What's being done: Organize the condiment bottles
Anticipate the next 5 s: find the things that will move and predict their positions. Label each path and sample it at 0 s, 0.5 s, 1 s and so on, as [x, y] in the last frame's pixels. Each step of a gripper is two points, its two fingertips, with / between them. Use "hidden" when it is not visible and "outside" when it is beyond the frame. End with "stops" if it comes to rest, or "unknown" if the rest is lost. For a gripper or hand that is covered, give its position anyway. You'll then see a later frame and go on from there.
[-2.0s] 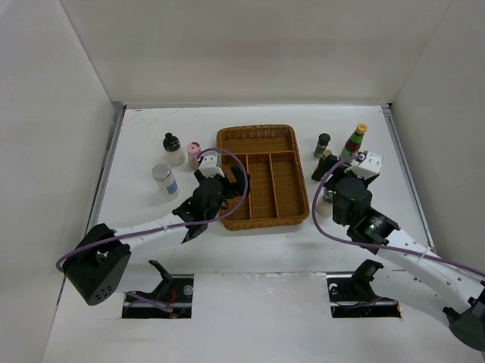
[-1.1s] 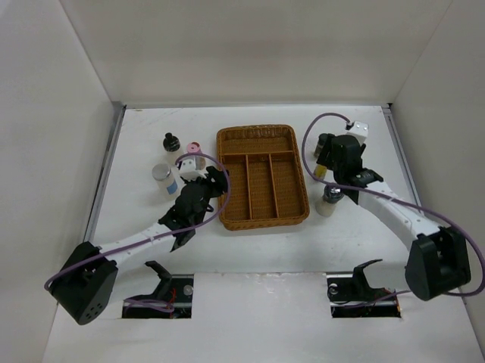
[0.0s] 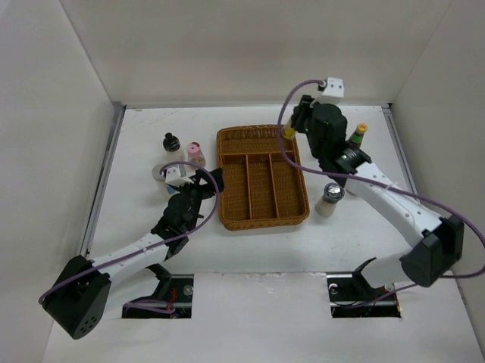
small yellow-label bottle: [293, 125] [237, 138] stops
tall sauce bottle with yellow cap: [353, 144] [353, 144] [353, 144] [353, 144] [353, 144] [353, 144] [353, 144] hidden [297, 97] [256, 124] [252, 134]
robot's right gripper: [296, 108]/[305, 109] [233, 123]/[241, 122] [229, 132]/[238, 130] [224, 133]/[245, 129] [311, 97]/[334, 103] [350, 125]/[372, 134] [356, 129]/[365, 132] [360, 114]/[371, 116] [293, 85]/[304, 85] [250, 121]/[259, 120] [251, 126]/[261, 125]

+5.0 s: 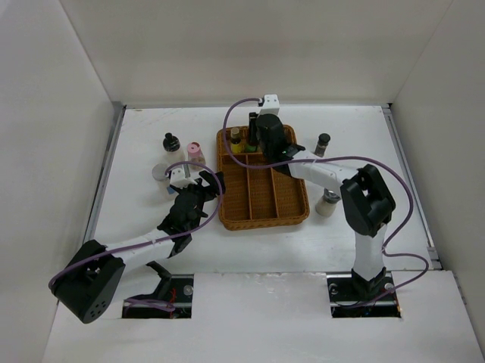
small black-capped spice jar: [322, 146] [322, 146] [322, 146] [322, 146] [322, 146] [322, 146] [310, 126] [283, 133] hidden hidden [275, 144]
robot's right gripper: [251, 126]/[261, 125] [252, 126]/[261, 125] [248, 124]/[261, 122] [260, 125]/[277, 123] [315, 128]/[336, 133] [315, 134]/[332, 137] [317, 127]/[329, 129] [275, 120]/[287, 120] [269, 136]/[282, 136] [268, 140]/[285, 140] [299, 135]/[324, 140]

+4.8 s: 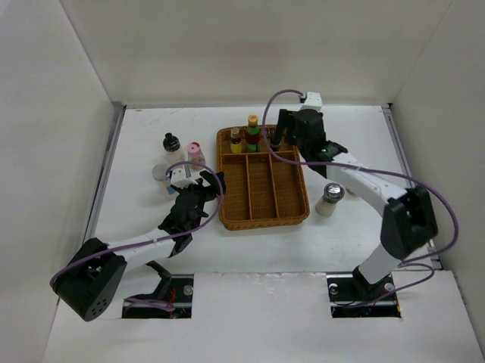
salt grinder with shiny dark lid: [330, 200] [330, 200] [330, 200] [302, 185] [258, 160] [258, 159] [260, 163] stops
robot's right gripper: [278, 127]/[300, 129] [325, 168]/[351, 176] [321, 187]/[342, 192] [302, 160]/[322, 162] [248, 146]/[265, 144] [250, 146]/[268, 144] [255, 150]/[273, 148] [258, 151]/[281, 149] [348, 163]/[373, 176] [353, 172]/[371, 182] [333, 159]/[351, 165]

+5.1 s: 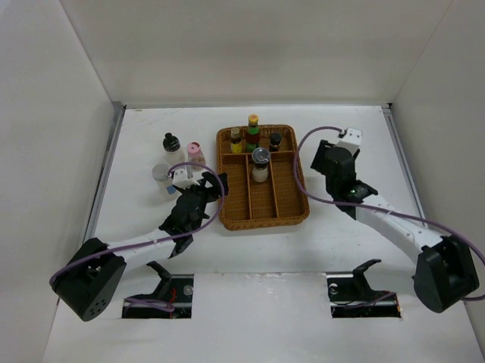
blue-label shaker with silver lid: [165, 181] [165, 181] [165, 181] [165, 181] [165, 181] hidden [187, 172] [224, 163] [234, 161] stops
robot's left gripper: [204, 178]/[223, 173] [204, 179]/[223, 174] [203, 178]/[223, 173] [189, 158]/[212, 150] [144, 175]/[169, 160] [152, 176]/[166, 169] [184, 154]/[202, 149] [220, 158]/[236, 156] [221, 153]/[243, 152] [189, 140]/[215, 132] [181, 154]/[203, 147]
robot's right gripper: [319, 153]/[338, 157] [279, 155]/[296, 155] [276, 156]/[296, 155] [307, 150]/[315, 152] [299, 173]/[314, 177] [298, 172]/[314, 176] [297, 172]/[313, 176] [296, 173]/[313, 177] [295, 174]/[312, 178] stops

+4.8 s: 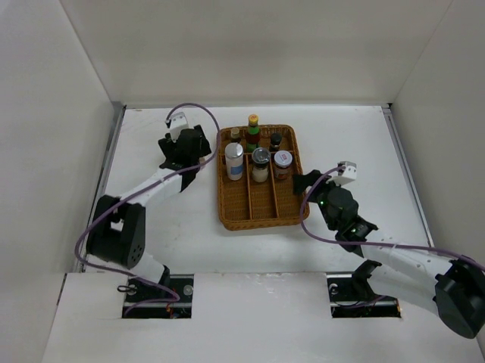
pink-capped shaker: [196, 156] [200, 160] [204, 164] [220, 174] [229, 183] [235, 188] stops
white bottle with black spout cap: [174, 150] [174, 150] [174, 150] hidden hidden hidden hidden [177, 150] [237, 172] [261, 196] [263, 201]
robot's left gripper: [176, 152]/[199, 144] [189, 147]/[200, 144] [185, 163]/[198, 160] [226, 173]/[238, 173] [220, 175]/[245, 175] [161, 160]/[184, 149] [162, 143]/[179, 136] [160, 150]/[174, 144] [228, 146]/[246, 146] [255, 177]/[271, 180] [254, 180]/[280, 186]
robot's right gripper: [293, 174]/[312, 178] [290, 176]/[309, 179] [290, 176]/[308, 179] [290, 176]/[309, 179] [290, 176]/[309, 179] [290, 176]/[309, 179] [289, 177]/[309, 180] [289, 177]/[309, 180] [301, 169]/[321, 174] [312, 167]/[332, 174] [314, 167]/[334, 174]

